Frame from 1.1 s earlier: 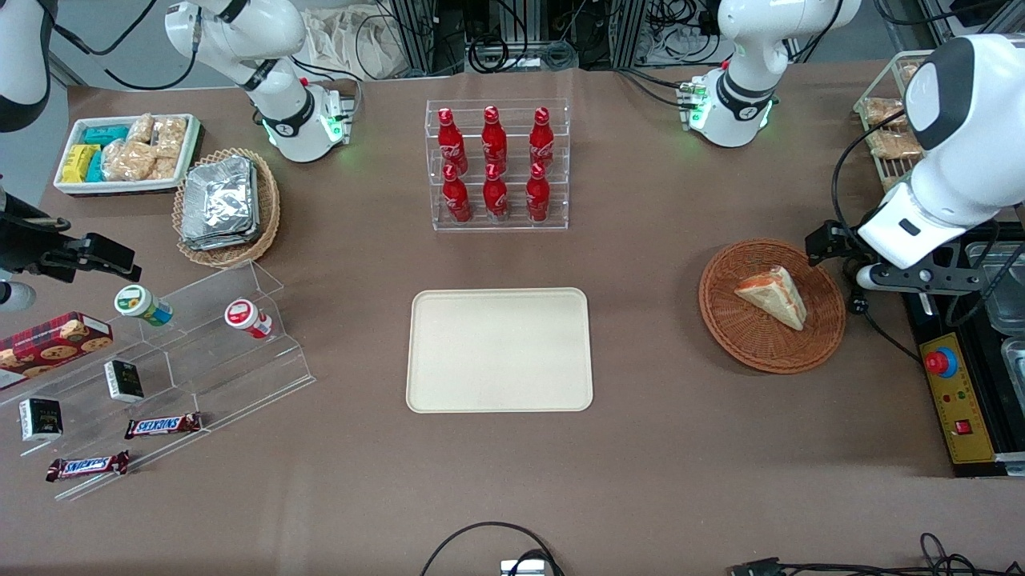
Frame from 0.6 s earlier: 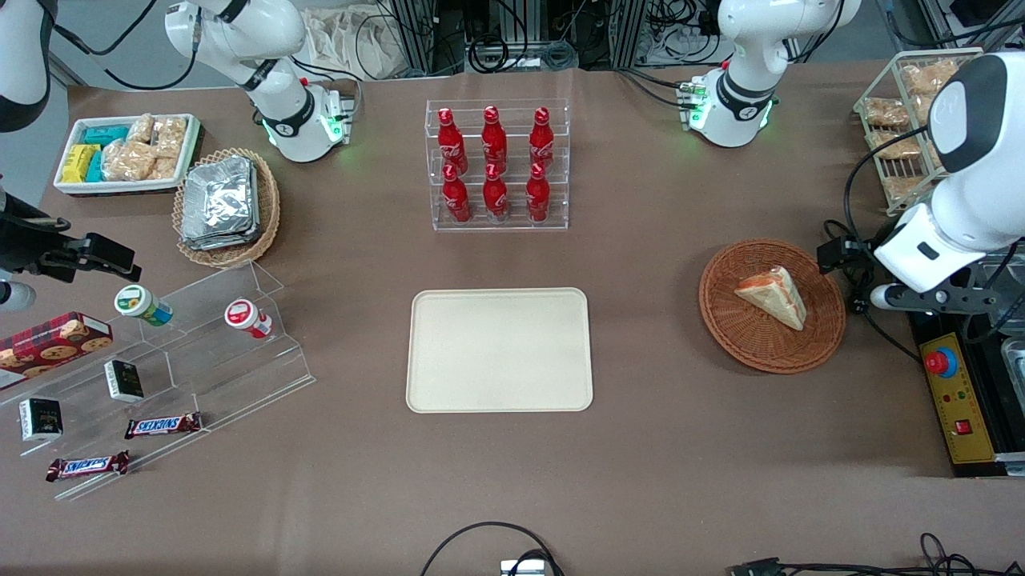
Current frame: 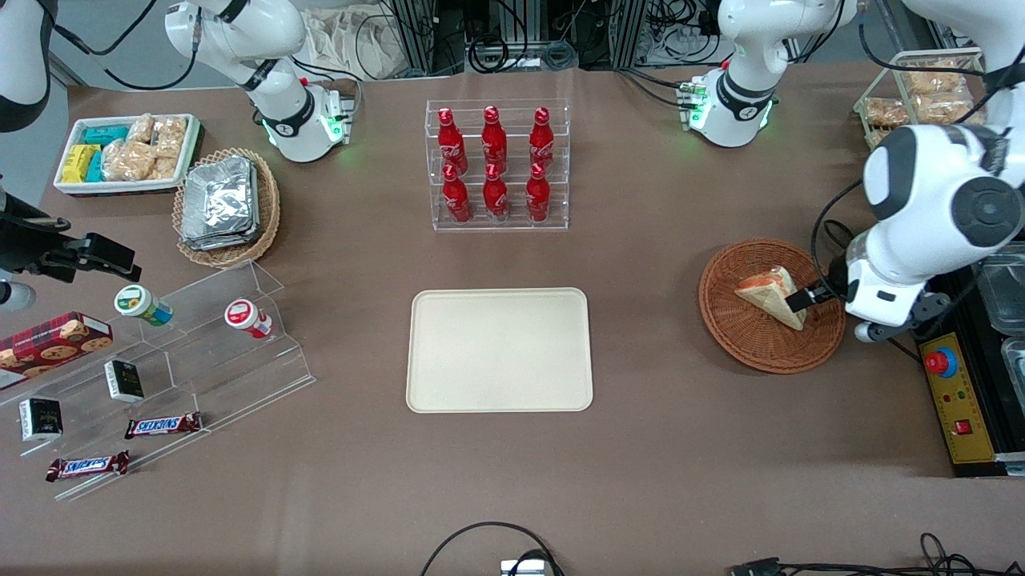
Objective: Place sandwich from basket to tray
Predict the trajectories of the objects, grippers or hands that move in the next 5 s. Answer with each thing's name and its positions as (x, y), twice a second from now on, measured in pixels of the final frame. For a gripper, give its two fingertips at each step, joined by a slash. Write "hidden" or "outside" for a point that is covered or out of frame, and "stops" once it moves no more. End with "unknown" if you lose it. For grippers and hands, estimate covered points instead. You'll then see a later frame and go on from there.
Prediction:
triangular sandwich: (774, 298) (774, 298) (774, 298) (774, 298) (774, 298) (759, 298) (673, 312) (585, 346) (569, 347) stops
gripper: (794, 304)/(838, 282) (782, 305)/(807, 269) (767, 301)/(788, 266) (767, 302)/(786, 267) (767, 295)/(776, 280) (758, 289)/(765, 281) (668, 296)/(677, 290) (582, 323)/(592, 321) (559, 330)/(568, 329) (561, 334)/(600, 327) (638, 312)/(692, 306)

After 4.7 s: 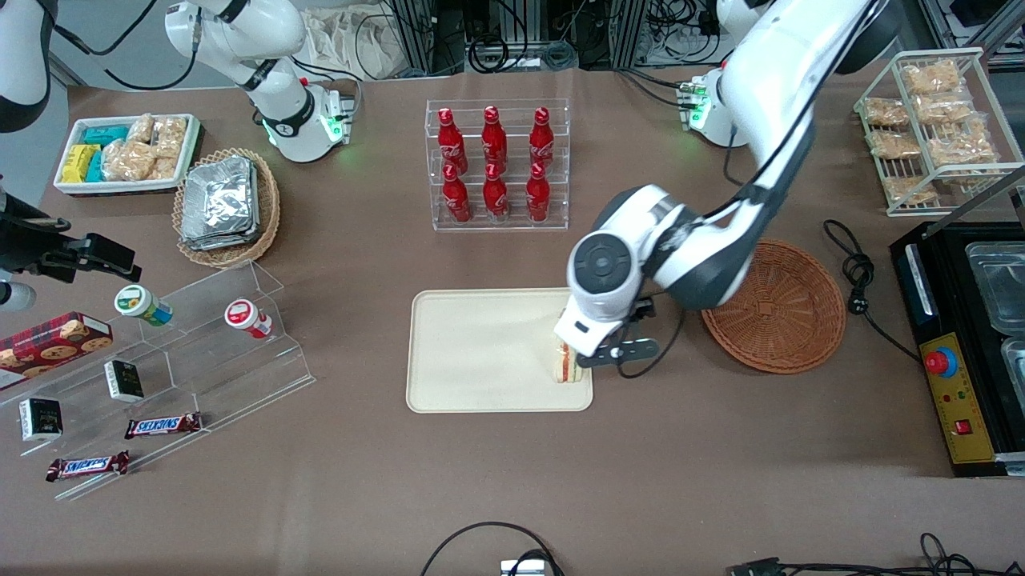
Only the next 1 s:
gripper: (587, 327)/(635, 318) (674, 297)/(730, 290) (731, 268)/(787, 268)

